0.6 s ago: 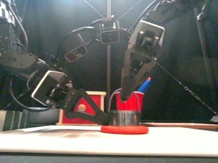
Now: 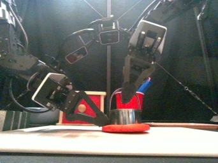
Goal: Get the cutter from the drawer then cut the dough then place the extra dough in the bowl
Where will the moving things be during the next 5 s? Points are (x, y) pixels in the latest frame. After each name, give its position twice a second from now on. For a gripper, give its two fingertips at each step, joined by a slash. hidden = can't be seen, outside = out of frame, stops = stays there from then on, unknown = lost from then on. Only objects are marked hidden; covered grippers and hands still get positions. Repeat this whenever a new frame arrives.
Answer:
round metal cutter with handle: (125, 112) (140, 108) (154, 105) (167, 105) (171, 114) (172, 116) stops
red dough ring: (126, 128) (126, 128) (126, 129) (125, 128) (124, 125) (123, 124) (118, 127) (115, 129) (115, 129) (115, 129) (115, 119)
robot's left gripper: (102, 114)/(103, 116) (102, 115)/(102, 117) (102, 116)/(102, 118) (102, 106)/(103, 106) (103, 98)/(103, 96) (102, 95)/(102, 91) (101, 89)/(105, 81) (100, 104)/(105, 96) (104, 118)/(109, 114) (103, 120)/(106, 118) (105, 115)/(107, 112)
robot's right gripper: (125, 91)/(124, 95) (120, 78)/(120, 83) (136, 52)/(134, 59) (167, 88)/(163, 92) (171, 88)/(162, 96) (169, 87)/(160, 95) (169, 88)/(160, 96) (167, 89)/(158, 97) (166, 89)/(158, 97) (166, 89)/(157, 97) (166, 91)/(158, 99)

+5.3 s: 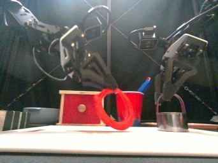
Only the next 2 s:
red dough ring: (114, 109) (92, 76) (64, 73) (57, 84) (52, 91)
robot's left gripper: (110, 81)/(112, 75) (90, 60)/(91, 55) (64, 60)/(65, 57) (52, 74)/(54, 70) (45, 83)/(54, 74)
robot's right gripper: (165, 91)/(157, 98) (162, 92)/(155, 99) (160, 93)/(153, 99) (162, 95)/(155, 101) (162, 95)/(156, 101)

